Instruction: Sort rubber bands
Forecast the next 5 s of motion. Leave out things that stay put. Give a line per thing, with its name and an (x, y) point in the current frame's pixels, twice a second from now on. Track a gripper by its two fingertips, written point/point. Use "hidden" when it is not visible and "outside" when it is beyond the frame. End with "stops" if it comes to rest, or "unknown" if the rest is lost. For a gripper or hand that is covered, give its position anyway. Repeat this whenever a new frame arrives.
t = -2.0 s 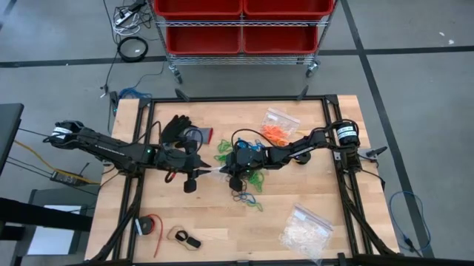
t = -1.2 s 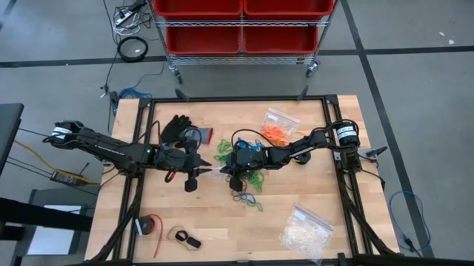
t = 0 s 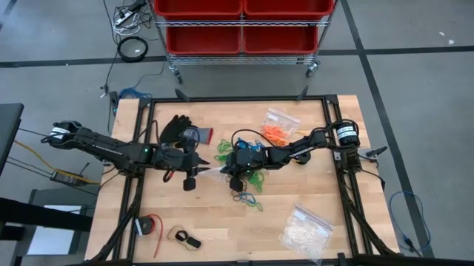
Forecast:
robot's left gripper: (210, 164)/(210, 169) (209, 168)/(209, 172) (209, 169)/(209, 174) (210, 168)/(210, 172) (209, 168)/(209, 172) (209, 166)/(209, 170) (208, 166)/(208, 170) (210, 167)/(210, 171) (210, 167)/(210, 171) (215, 172)/(215, 175) (218, 171)/(218, 172)

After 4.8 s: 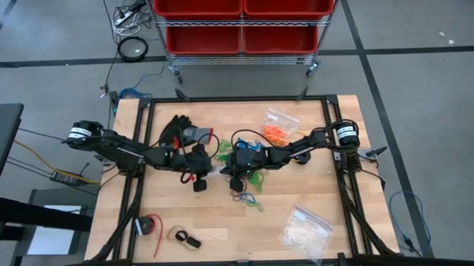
small clear zip bag: (216, 171) (218, 167) (225, 168) (229, 172) (227, 177) (225, 183) (224, 184) (225, 181) (226, 178) (226, 174) (225, 170)
robot's left gripper: (215, 169)/(215, 171) (220, 169)/(220, 169) (217, 149)/(217, 149) (220, 157)/(220, 158) (230, 169)/(230, 169) (222, 175)/(222, 175) (223, 181)/(223, 181) (221, 177)/(221, 177) (223, 179)/(223, 179) stops
robot's right gripper: (221, 172)/(221, 172) (220, 169)/(220, 169) (222, 180)/(222, 173) (227, 199)/(226, 191) (225, 184)/(225, 178) (225, 181)/(224, 174) (224, 181)/(224, 175) (222, 179)/(222, 177) (221, 182)/(221, 179) stops

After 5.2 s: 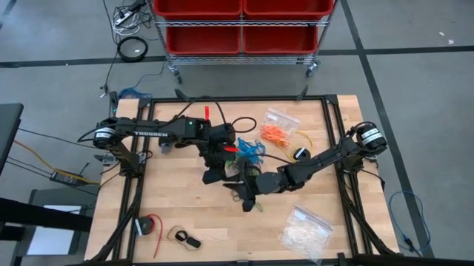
robot's left gripper: (225, 181)/(225, 181) (227, 177)/(227, 177) (228, 175)/(228, 176) (234, 173)/(234, 173) (229, 177)/(229, 177) (231, 169)/(231, 169) (227, 164)/(226, 166) (221, 161)/(220, 165) (223, 156)/(222, 159) (226, 152)/(224, 156) (233, 143)/(230, 153)
robot's right gripper: (224, 183)/(224, 180) (228, 179)/(228, 179) (227, 178)/(227, 176) (229, 183)/(228, 176) (230, 175)/(230, 175) (229, 187)/(229, 187) (224, 186)/(224, 186) (227, 190)/(227, 190) (228, 192)/(228, 192) (231, 189)/(231, 189) (232, 188)/(232, 188)

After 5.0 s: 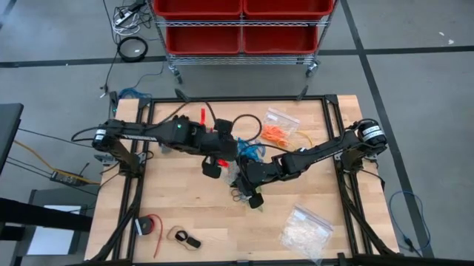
small clear zip bag: (233, 169) (231, 166) (231, 165) (231, 164) (230, 163) (228, 161) (230, 160) (232, 159) (233, 162) (232, 167) (233, 168)
robot's left gripper: (233, 143)/(230, 153) (223, 148)/(220, 159) (219, 149)/(218, 159) (239, 146)/(238, 157) (261, 134)/(262, 146) (265, 128)/(267, 141) (266, 128)/(268, 141) (232, 166)/(227, 177) (200, 140)/(200, 150) stops
robot's right gripper: (232, 188)/(232, 188) (231, 188)/(231, 188) (230, 185)/(230, 185) (226, 184)/(226, 184) (228, 182)/(228, 182) (227, 178)/(227, 178) (226, 176)/(226, 176) (231, 175)/(231, 175) (237, 185)/(237, 185) stops

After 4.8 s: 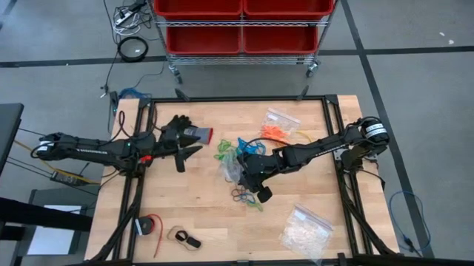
small clear zip bag: (232, 167) (234, 171) (236, 174) (236, 177) (236, 178) (228, 169) (215, 154) (201, 140) (200, 146) (206, 165) (210, 173)
robot's left gripper: (201, 138)/(203, 147) (208, 143)/(207, 153) (222, 150)/(216, 159) (231, 162)/(224, 169) (227, 176)/(223, 179) (225, 167)/(225, 167) (218, 155)/(218, 155) (205, 158)/(205, 158) (202, 171)/(202, 171) (203, 178)/(203, 178) (206, 182)/(206, 182)
robot's right gripper: (238, 184)/(238, 184) (240, 186)/(240, 186) (247, 187)/(247, 187) (249, 190)/(249, 190) (248, 188)/(248, 188) (244, 180)/(244, 179) (246, 167)/(245, 158) (255, 175)/(255, 168) (257, 186)/(258, 180) stops

